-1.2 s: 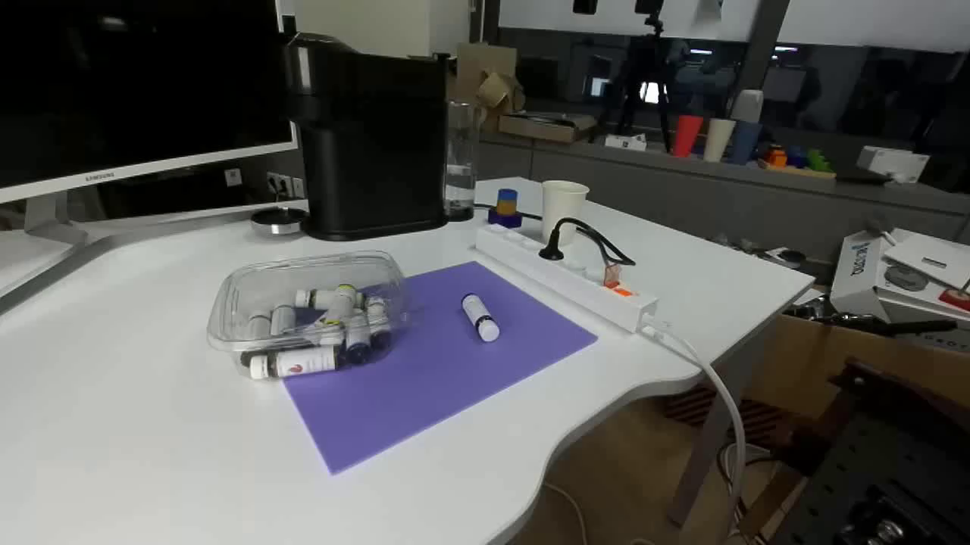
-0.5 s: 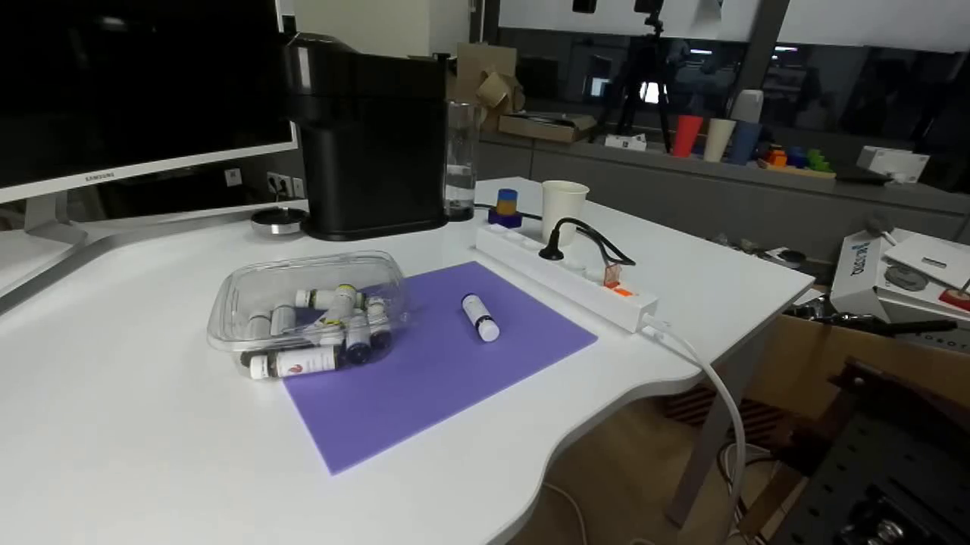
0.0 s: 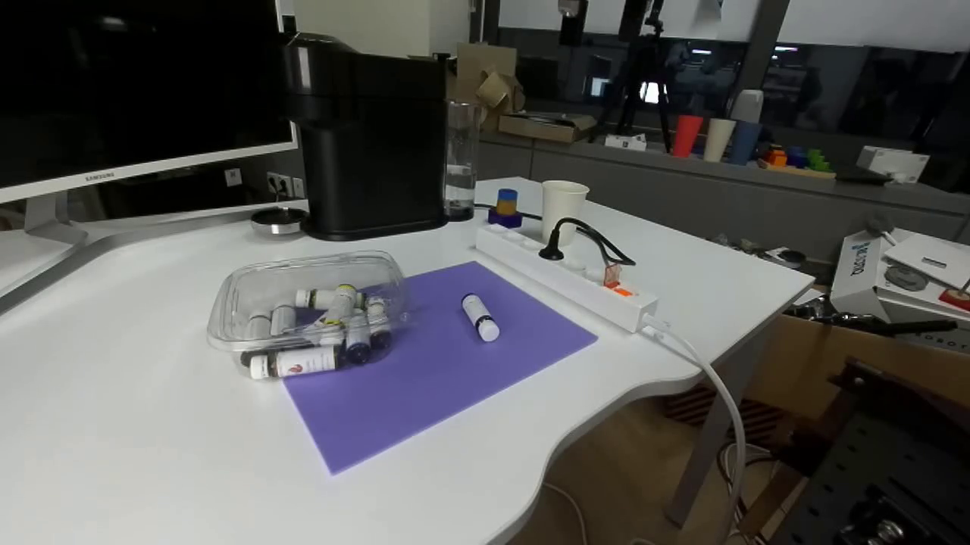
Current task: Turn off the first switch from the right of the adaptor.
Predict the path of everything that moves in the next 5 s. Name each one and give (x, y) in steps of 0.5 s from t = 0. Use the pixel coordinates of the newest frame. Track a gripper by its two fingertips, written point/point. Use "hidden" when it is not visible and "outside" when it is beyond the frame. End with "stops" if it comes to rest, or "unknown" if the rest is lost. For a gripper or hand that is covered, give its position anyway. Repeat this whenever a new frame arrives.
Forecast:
gripper: (623, 41)/(571, 47) (625, 135)/(580, 147) (625, 216)/(603, 224) (629, 253)/(629, 253) (626, 275)/(626, 275) (629, 283)/(629, 283) (620, 286)/(620, 286) (619, 288)/(618, 288) (618, 290)/(618, 290) (612, 283)/(612, 283) (604, 206)/(588, 216)

